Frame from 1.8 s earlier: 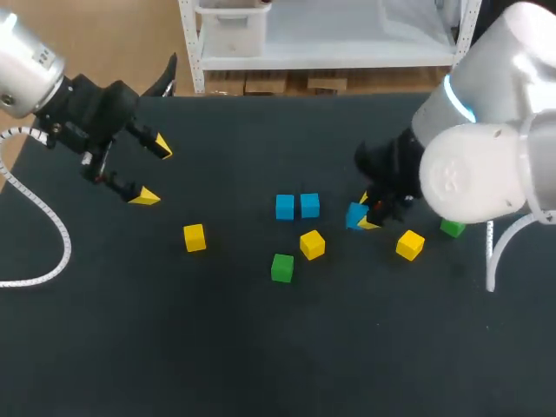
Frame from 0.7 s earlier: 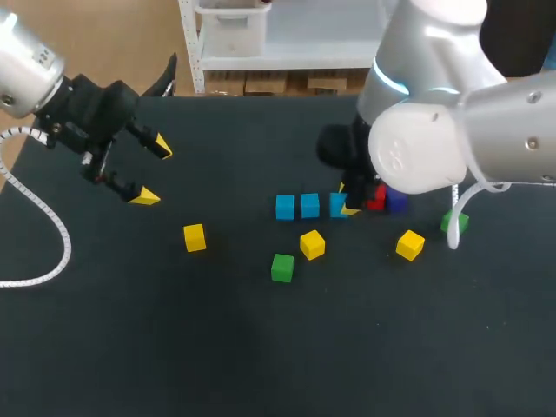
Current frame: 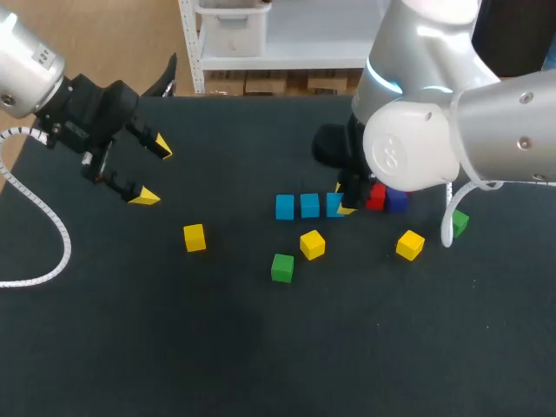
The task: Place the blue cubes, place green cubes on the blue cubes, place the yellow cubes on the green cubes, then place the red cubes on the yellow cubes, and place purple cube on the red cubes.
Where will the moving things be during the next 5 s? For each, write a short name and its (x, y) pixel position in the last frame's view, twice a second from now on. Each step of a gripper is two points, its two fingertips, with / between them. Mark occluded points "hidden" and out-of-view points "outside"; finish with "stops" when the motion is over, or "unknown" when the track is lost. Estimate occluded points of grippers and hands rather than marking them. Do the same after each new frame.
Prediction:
green cube: (454, 223) (454, 223) (454, 223) (454, 223) (454, 223) (454, 223) (454, 223) (451, 221) (436, 208) (420, 195) (390, 187)
robot's right gripper: (343, 211)/(342, 198) (342, 211)/(341, 198) (343, 215)/(340, 192) (366, 219)/(350, 181) (442, 211)/(403, 178) (482, 235)/(439, 203) (490, 231)/(446, 201) (478, 230)/(437, 204) (458, 223)/(443, 214) (446, 203)/(435, 191) (397, 190)/(394, 176)

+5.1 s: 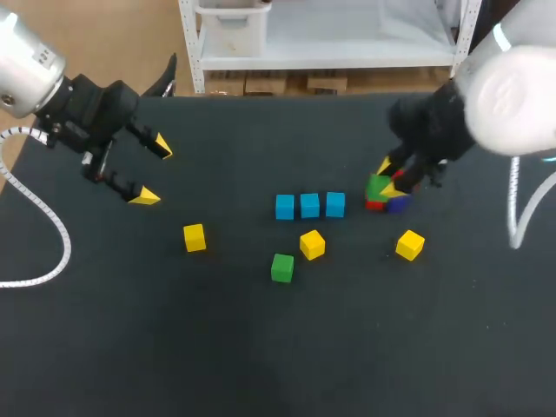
green cube: (379, 188) (340, 186) (326, 187) (325, 191) stops
robot's right gripper: (385, 193)/(382, 179) (346, 191)/(344, 177) (329, 192)/(328, 178) (331, 196)/(331, 182) (330, 196)/(329, 183) (329, 197)/(328, 184) (328, 196)/(327, 183) (329, 197)/(328, 183) (331, 204)/(329, 171) (381, 194)/(374, 154) (449, 215)/(443, 171)

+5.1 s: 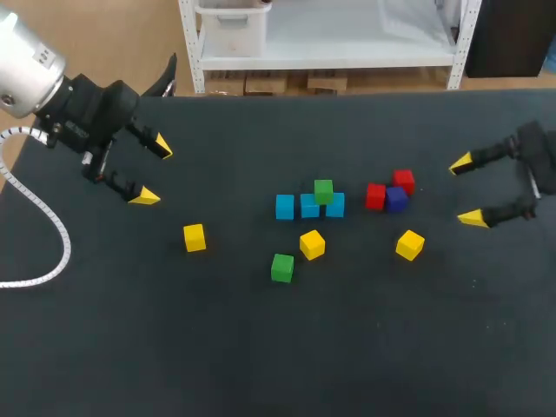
green cube: (282, 268) (282, 268) (282, 268) (282, 268) (282, 268) (280, 262) (266, 233) (266, 202) (277, 190) (289, 190) (295, 192)
robot's left gripper: (167, 156)/(155, 199) (167, 156)/(155, 199) (226, 185)/(208, 231) (269, 226)/(255, 272) (283, 245)/(271, 288) (280, 257)/(276, 278) (271, 234)/(269, 248) (254, 187)/(252, 202) (280, 178)/(279, 191) (291, 181)/(291, 194) (290, 186)/(290, 199)
robot's right gripper: (459, 217)/(452, 172) (478, 218)/(468, 173) stops

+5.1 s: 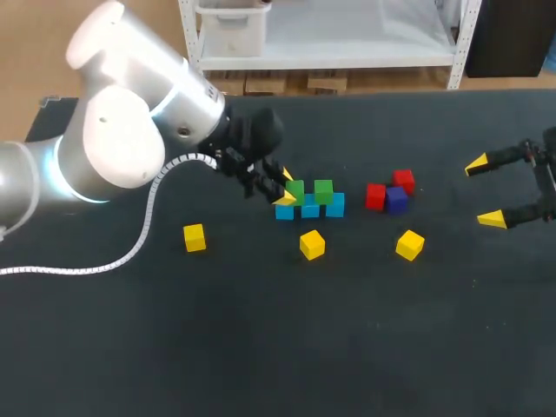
robot's left gripper: (291, 187)/(291, 200) (292, 189)/(292, 201) (291, 188)/(291, 200) (292, 188)/(292, 200) (292, 188)/(292, 200) (292, 187)/(292, 199) (292, 183)/(292, 202) (275, 187)/(274, 220) (246, 183)/(245, 219) (236, 187)/(241, 224) (258, 209)/(270, 250)

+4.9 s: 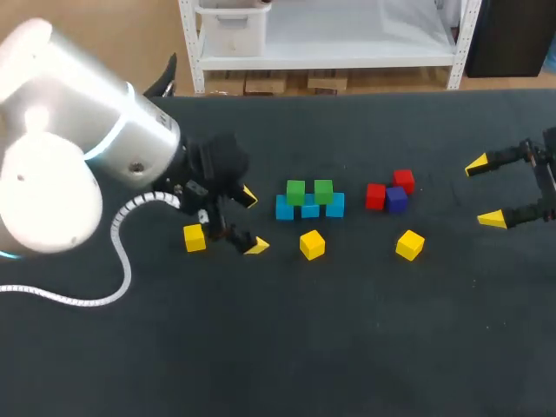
yellow cube: (312, 245) (312, 245) (312, 245) (312, 245) (312, 245) (312, 245) (308, 231) (300, 195) (289, 174) (294, 172) (305, 174)
robot's left gripper: (252, 204)/(262, 246) (295, 216)/(321, 254) (307, 226)/(336, 262) (302, 231)/(333, 266) (294, 226)/(323, 262) (298, 230)/(319, 256) (308, 236)/(317, 249) (304, 202)/(310, 217) (284, 157)/(283, 173) (292, 160)/(292, 174) (304, 164)/(304, 178)

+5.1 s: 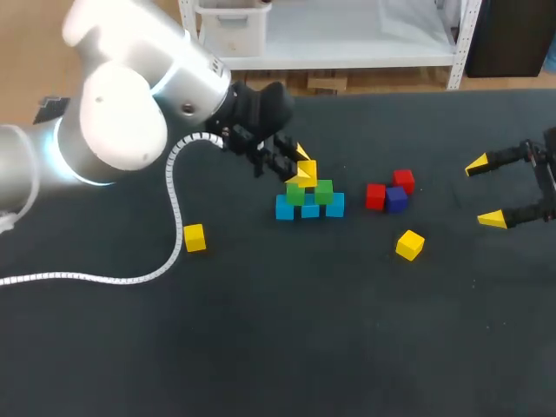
robot's left gripper: (305, 164)/(305, 177) (311, 165)/(311, 178) (309, 168)/(309, 181) (309, 170)/(309, 183) (309, 169)/(309, 182) (309, 169)/(309, 182) (309, 169)/(309, 182) (309, 170)/(309, 183) (308, 169)/(308, 182) (308, 166)/(308, 185) (288, 149)/(293, 188)

